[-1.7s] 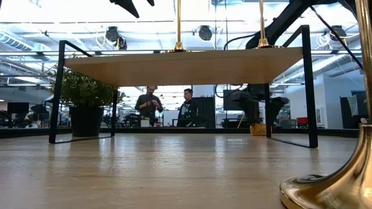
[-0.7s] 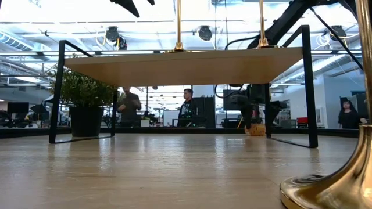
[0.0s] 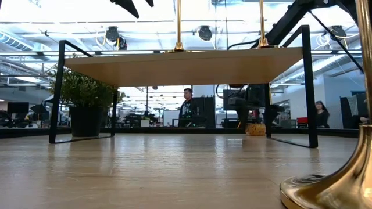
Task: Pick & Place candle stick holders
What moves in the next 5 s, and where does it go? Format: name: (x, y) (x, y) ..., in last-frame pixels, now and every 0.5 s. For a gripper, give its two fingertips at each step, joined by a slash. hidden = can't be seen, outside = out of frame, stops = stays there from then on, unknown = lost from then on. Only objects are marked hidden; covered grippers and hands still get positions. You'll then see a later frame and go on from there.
orange speckled round block: (256, 129) (252, 124) (247, 119) (238, 106) (223, 82) hidden (191, 44) (185, 26) hidden hidden hidden
robot's left gripper: (140, 19)/(153, 7) (139, 19)/(153, 7) (139, 19)/(153, 7) (139, 19)/(153, 8) (130, 27)/(146, 16) (117, 30)/(133, 18) (126, 42)/(137, 17) (143, 16)/outside (142, 4)/outside (154, 5)/outside outside
robot's right gripper: (247, 129)/(267, 132) (245, 132)/(266, 134) (246, 130)/(262, 132) (228, 106)/(242, 109) (212, 82)/(225, 88) (201, 69)/(213, 77) (187, 51)/(199, 61) (176, 20)/(185, 34) outside/(174, 9) outside outside

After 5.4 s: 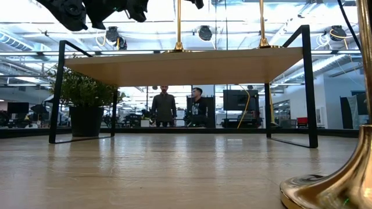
robot's left gripper: outside outside outside (152, 7)/outside (153, 10)/outside (153, 0)/outside outside (154, 4)/outside outside (167, 5)/(169, 5) (169, 4)/(172, 6)
robot's right gripper: outside outside outside outside outside outside/(169, 1) outside/(169, 1) outside/(169, 2) outside/(173, 12) outside/(171, 18) outside/(170, 17)

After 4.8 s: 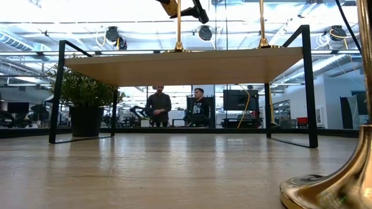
robot's left gripper: (167, 1)/(170, 2) (171, 4)/(174, 6) (171, 2)/(174, 5) (171, 3)/(175, 6) (173, 8)/(177, 12) (173, 6)/(176, 10) (171, 6)/(177, 10) (173, 3)/(177, 8) (172, 5)/(176, 8) stops

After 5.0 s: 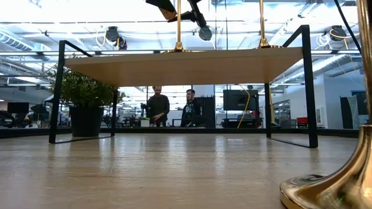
orange speckled round block: (167, 10) (165, 12) (164, 13) (163, 14) (162, 15) (159, 21) (155, 23) (149, 25) (144, 24) (142, 38) (141, 49)
robot's left gripper: (171, 6)/(175, 11) (170, 8)/(174, 12) (168, 10)/(172, 14) (167, 13)/(170, 16) (166, 13)/(170, 17) (163, 19)/(166, 22) (160, 22)/(163, 23) (154, 26)/(157, 25) (147, 29)/(154, 23) (143, 37)/(154, 29) (139, 54)/(154, 47)
robot's right gripper: outside/(168, 20) outside/(167, 20) outside/(168, 20) outside/(168, 21) outside/(168, 20) outside/(167, 18) outside/(167, 19) (173, 2)/(185, 22) outside/(224, 5) outside/(239, 2) outside

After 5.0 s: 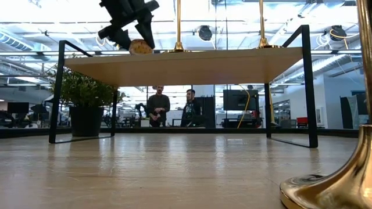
orange speckled round block: (141, 49) (136, 56) hidden hidden hidden hidden hidden hidden hidden hidden hidden
robot's left gripper: (139, 55)/(154, 48) (141, 64)/(158, 58) (131, 66)/(149, 62) (129, 71)/(147, 68) (129, 72)/(148, 67) (129, 71)/(149, 66) (127, 72)/(149, 67) (128, 71)/(148, 67) stops

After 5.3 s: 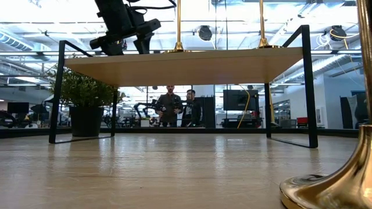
robot's left gripper: (131, 71)/(150, 66) (129, 68)/(151, 63) (125, 55)/(146, 47) (130, 27)/(147, 9) (121, 7)/outside outside outside outside outside outside outside

